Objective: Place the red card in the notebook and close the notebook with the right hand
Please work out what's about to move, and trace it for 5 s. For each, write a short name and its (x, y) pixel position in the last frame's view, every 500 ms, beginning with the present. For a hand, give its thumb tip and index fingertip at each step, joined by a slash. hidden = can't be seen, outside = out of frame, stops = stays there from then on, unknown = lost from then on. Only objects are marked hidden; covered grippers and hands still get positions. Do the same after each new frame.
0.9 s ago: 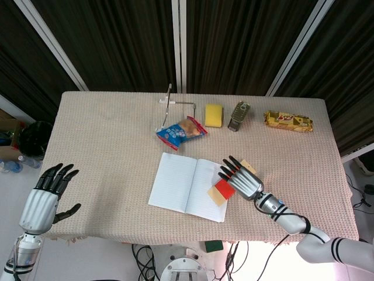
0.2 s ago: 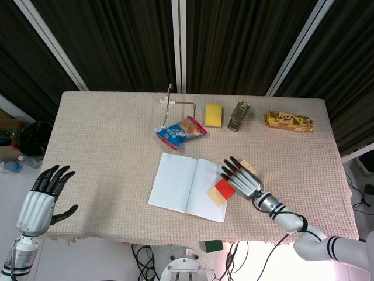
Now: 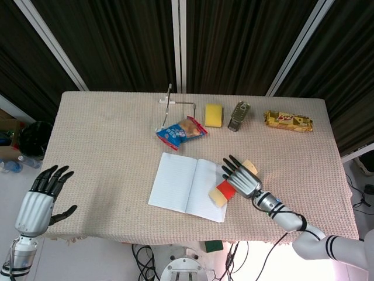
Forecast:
red card with tan ends: (233, 183) (221, 180) (183, 182) (183, 182) (178, 184) (179, 184) (184, 185) (188, 186) stops
left robot hand: (76, 206)/(74, 172) (74, 207)/(70, 173) (68, 210)/(63, 176) (68, 209)/(63, 174) (69, 208)/(64, 174) stops
right robot hand: (231, 184)/(223, 175) (219, 182)/(209, 175) (178, 185)/(169, 183) (178, 185)/(169, 182) (176, 186)/(164, 181) (174, 187)/(156, 177) (179, 192)/(162, 182) (183, 195)/(166, 184) (186, 195)/(167, 183) (200, 198)/(180, 184) (200, 198)/(180, 183)

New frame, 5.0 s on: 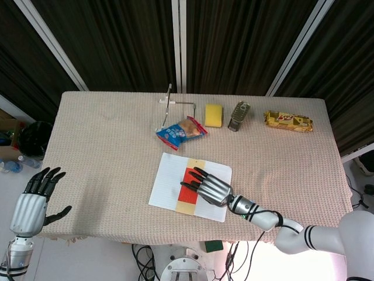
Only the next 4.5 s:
red card with tan ends: (191, 187) (191, 187) (189, 186) (189, 186) (189, 186) (185, 185) (180, 185) hidden hidden hidden
lined notebook with cream cover: (191, 187) (191, 187) (191, 187) (191, 187) (190, 187) (187, 186) (181, 184) (175, 183) stops
right robot hand: (200, 198)/(181, 183) (197, 198)/(178, 184) (214, 196)/(193, 178) (230, 201)/(207, 178) (226, 199)/(206, 177) (216, 197)/(197, 176) (200, 194)/(178, 173) (181, 188)/(154, 167) (188, 183)/(164, 163) (252, 183)/(245, 154)

